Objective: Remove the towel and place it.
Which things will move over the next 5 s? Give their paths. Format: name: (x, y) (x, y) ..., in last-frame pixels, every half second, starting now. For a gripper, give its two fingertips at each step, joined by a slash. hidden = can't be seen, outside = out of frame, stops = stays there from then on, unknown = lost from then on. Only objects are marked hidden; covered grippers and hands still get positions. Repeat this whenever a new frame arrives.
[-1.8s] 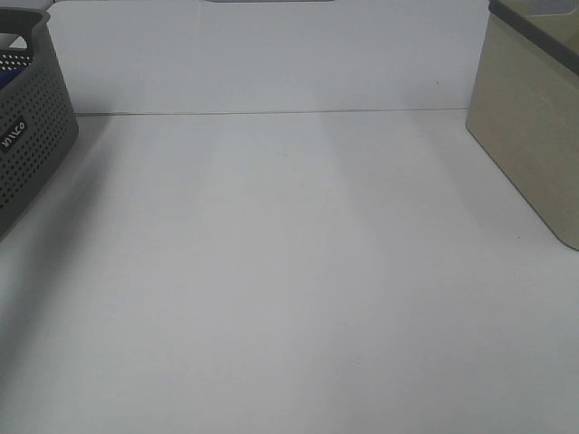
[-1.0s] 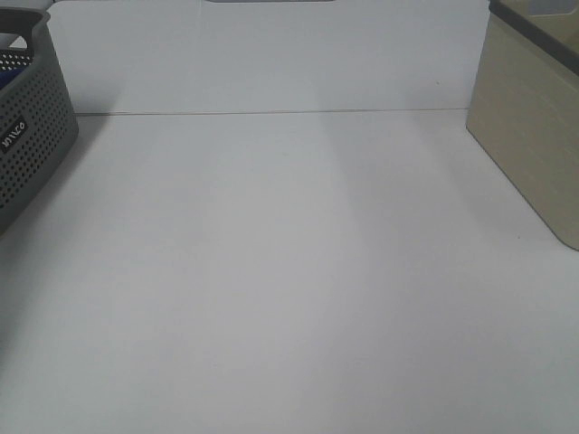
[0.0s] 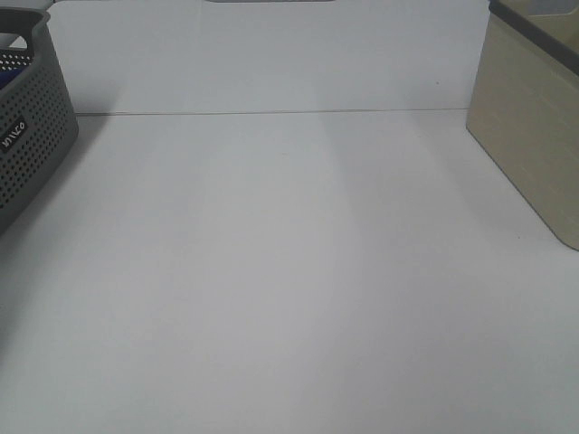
blue towel: (9, 78) (9, 78) (9, 78) (7, 79) (6, 80) (5, 75) (35, 57) (77, 64) (102, 64) (109, 66) (104, 69)
right gripper: outside outside outside outside outside outside outside (442, 165)/(472, 107) (327, 142)/(350, 100) (216, 118)/(235, 86) (155, 122)/(179, 82)

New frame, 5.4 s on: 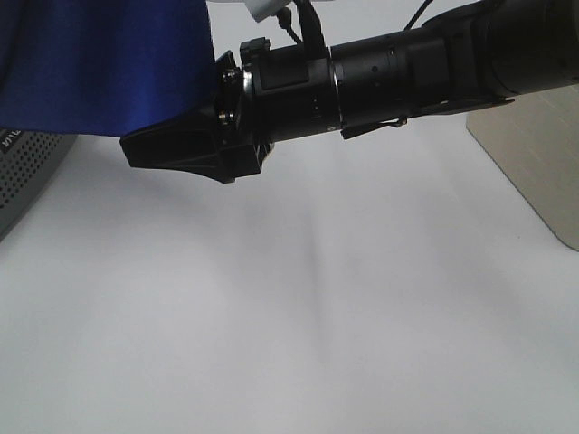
blue towel: (105, 68) (104, 68) (105, 71) (125, 62) (149, 52) (260, 100) (318, 112) (351, 107) (322, 97) (289, 91) (284, 88)
right gripper: (122, 150)/(154, 98) (135, 139)/(155, 107) (151, 128)/(159, 118) (212, 93)/(215, 82) (284, 45)/(286, 34) outside outside outside outside outside outside

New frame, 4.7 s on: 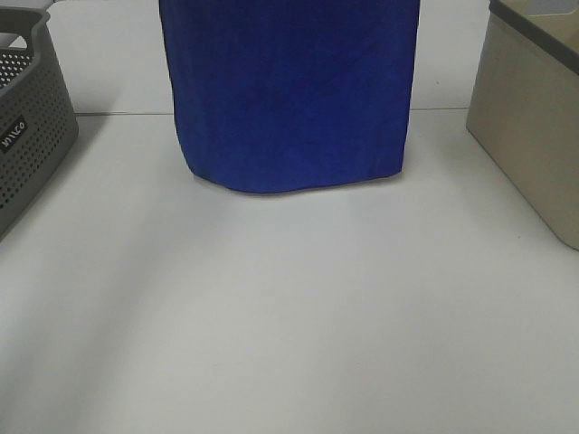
blue towel: (289, 91) (279, 86) (270, 80) (266, 75) (286, 74) (301, 88) (316, 101) (300, 93) (256, 71) (270, 68) (275, 75)

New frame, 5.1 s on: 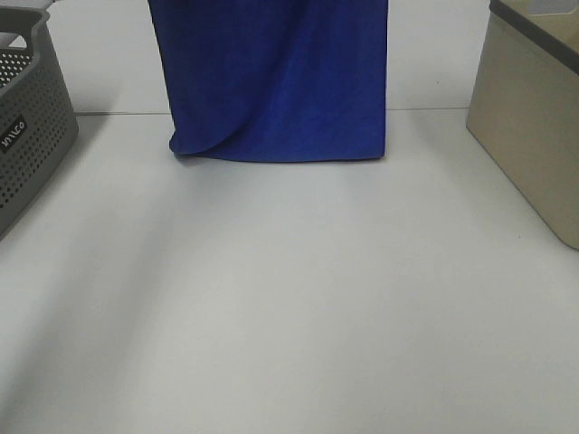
blue towel: (275, 79) (276, 87) (272, 106) (268, 126) (265, 154) (273, 239) (281, 295) (289, 307) stops
left gripper: outside outside outside outside (33, 136)/(42, 132) (38, 337)/(47, 334) outside outside outside outside outside
right gripper: outside outside outside outside (453, 131)/(463, 137) (474, 297)/(485, 303) outside outside outside outside outside

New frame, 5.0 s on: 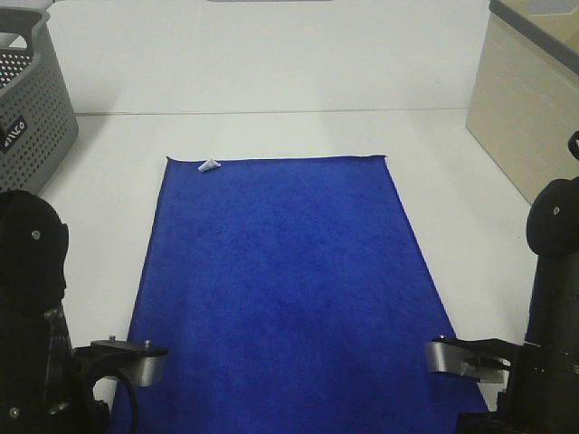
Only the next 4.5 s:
left gripper: outside outside outside outside (125, 272)/(185, 303) (99, 152)/(163, 179) (72, 136)/(135, 154) (55, 132)/(117, 140) (82, 140)/(135, 145) (116, 164)/(166, 164)
right gripper: outside outside outside outside (437, 259)/(528, 250) (440, 171)/(536, 165) (429, 141)/(519, 139) (415, 120)/(493, 122) (399, 125)/(468, 127) (373, 150)/(434, 155)

